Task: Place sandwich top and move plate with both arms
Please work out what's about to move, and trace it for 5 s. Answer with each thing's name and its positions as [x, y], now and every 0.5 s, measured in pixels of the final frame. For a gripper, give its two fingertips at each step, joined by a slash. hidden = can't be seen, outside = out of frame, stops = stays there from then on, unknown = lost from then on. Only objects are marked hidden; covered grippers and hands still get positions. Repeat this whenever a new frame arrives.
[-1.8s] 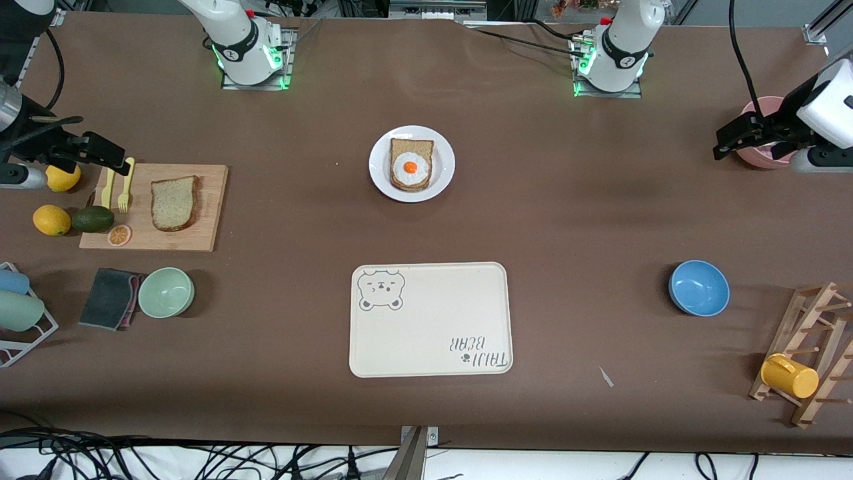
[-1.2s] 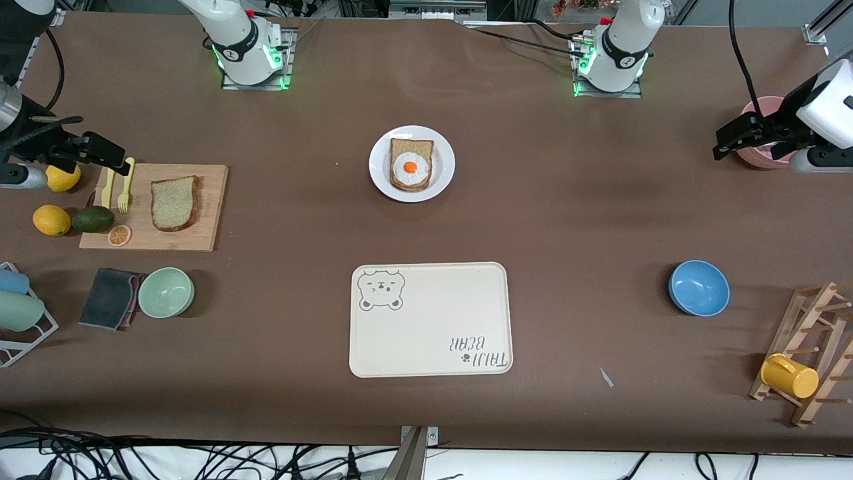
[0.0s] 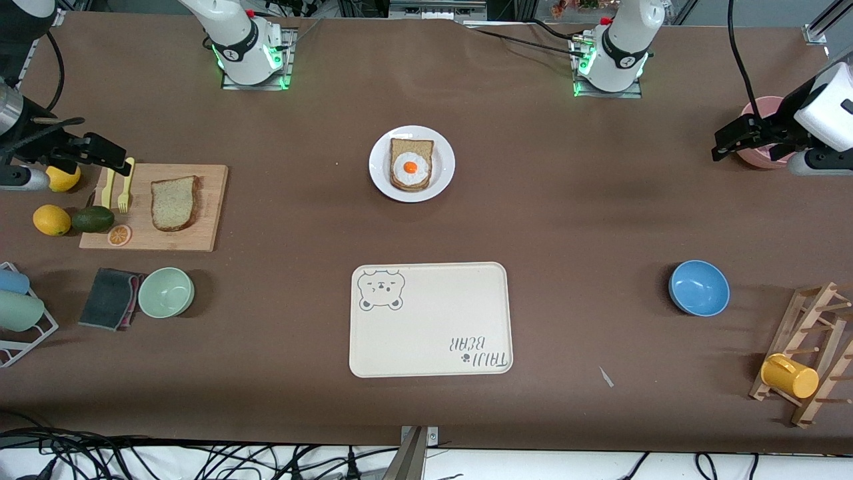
robot's right gripper: [77, 169]/[126, 171] [83, 182]/[132, 186] [130, 200]/[171, 203] [173, 199]/[195, 201] [176, 203]/[196, 203] [180, 206]/[199, 206] [185, 207]/[191, 206] [177, 207]/[180, 207] [175, 211]/[177, 211] [241, 212]/[244, 212] [338, 177]/[340, 177]

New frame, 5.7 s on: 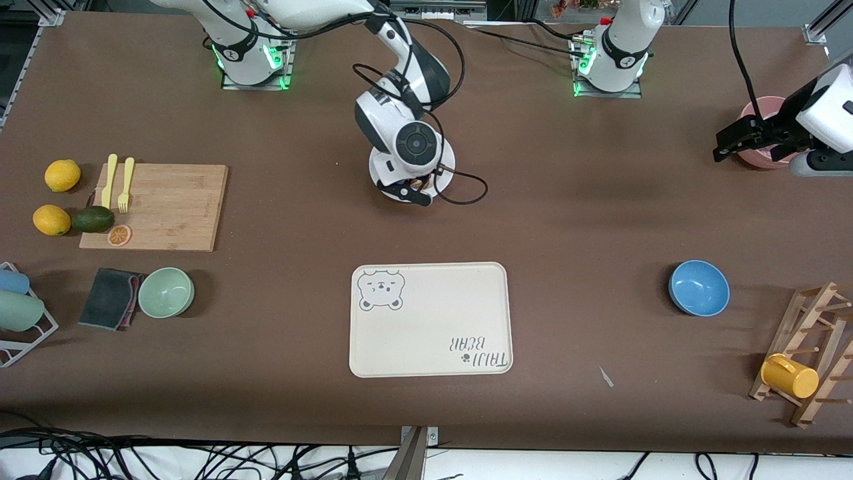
robot's left gripper: [717, 156]/[770, 156] [717, 156]/[770, 156] [716, 159]/[769, 159] [711, 166]/[763, 166] [697, 177]/[747, 177] [679, 181]/[727, 182] [649, 184]/[694, 187] [632, 187]/[674, 190] [597, 186]/[634, 189] [554, 191]/[584, 194] [532, 187]/[553, 194]
robot's right gripper: [415, 164]/[417, 165] [420, 164]/[425, 166] [407, 172]/[435, 183] [347, 193]/[386, 200] [257, 225]/[301, 223] [174, 226]/[217, 223] [131, 213]/[176, 208] [94, 197]/[143, 193] [61, 165]/[113, 165] [68, 159]/[118, 160] [69, 157]/[119, 158]

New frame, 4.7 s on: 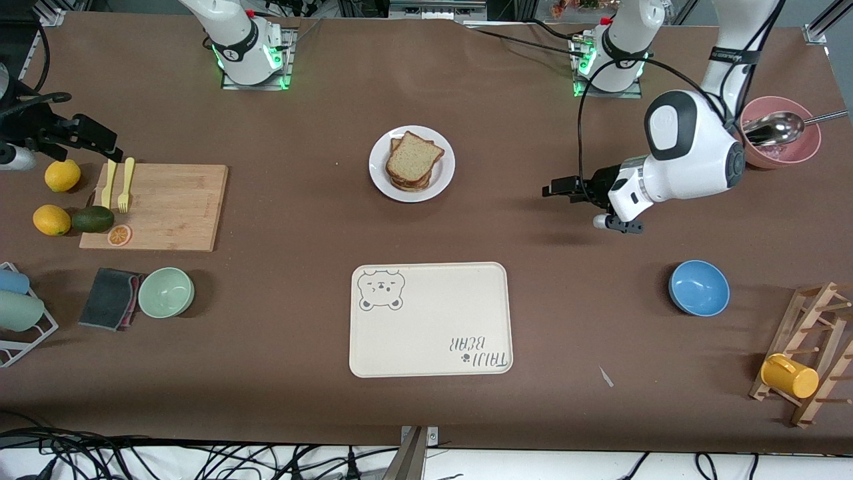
robot's left gripper: [544, 192]/[569, 198] [522, 183]/[540, 192] [497, 178]/[511, 188] [474, 171]/[486, 182] [451, 161]/[463, 173] [447, 165]/[458, 176] [443, 168]/[454, 179] stops

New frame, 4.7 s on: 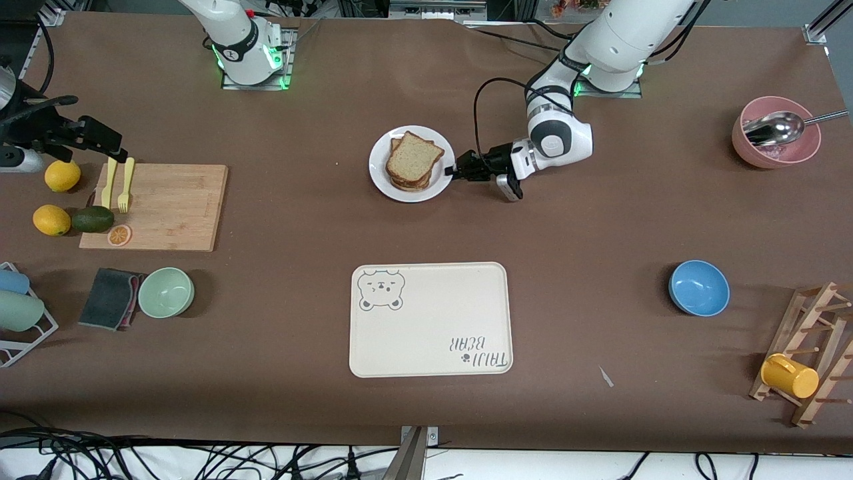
plain bread slice: [414, 157] [414, 157] [414, 157] [414, 159] [413, 161] [414, 163] [414, 172] [414, 195] [419, 232] [427, 270] [434, 298]
white plate: [412, 164] [412, 164] [412, 164] [411, 164] [411, 164] [410, 166] [409, 175] [410, 197] [415, 234] [423, 271] [430, 297]
toast with fried egg: [412, 164] [412, 164] [412, 164] [411, 165] [410, 165] [409, 167] [408, 176] [409, 199] [414, 235] [421, 270] [427, 296]
robot's left gripper: [445, 172]/[449, 176] [443, 171]/[447, 174] [444, 171]/[445, 173] [443, 171]/[444, 171] [443, 170]/[443, 170] [442, 172]/[443, 172] [442, 177]/[443, 177] [445, 200]/[446, 201] [450, 232]/[451, 233] [459, 266]/[460, 266] [466, 293]/[467, 293]

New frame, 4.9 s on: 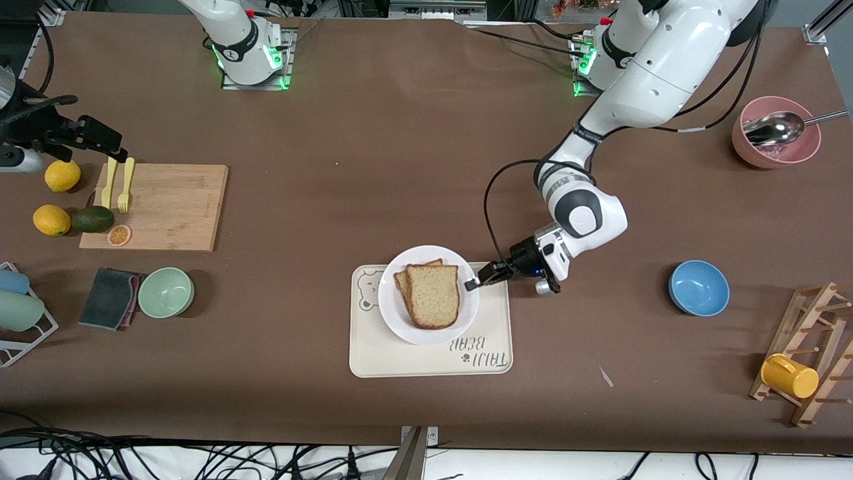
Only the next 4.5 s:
plain bread slice: [433, 296] [435, 306] [437, 316] stops
white plate: [429, 295] [432, 305] [434, 316] [436, 323] stops
toast with fried egg: [426, 293] [429, 304] [432, 315] [433, 321] stops
robot's left gripper: [465, 287]/[466, 287] [473, 310]/[473, 310] [469, 313]/[470, 313] [469, 314]/[473, 314] [475, 320]/[485, 319] [487, 323]/[502, 322] [537, 308]/[561, 310] [598, 287]/[634, 291] [664, 249]/[709, 251] [706, 193]/[758, 193]

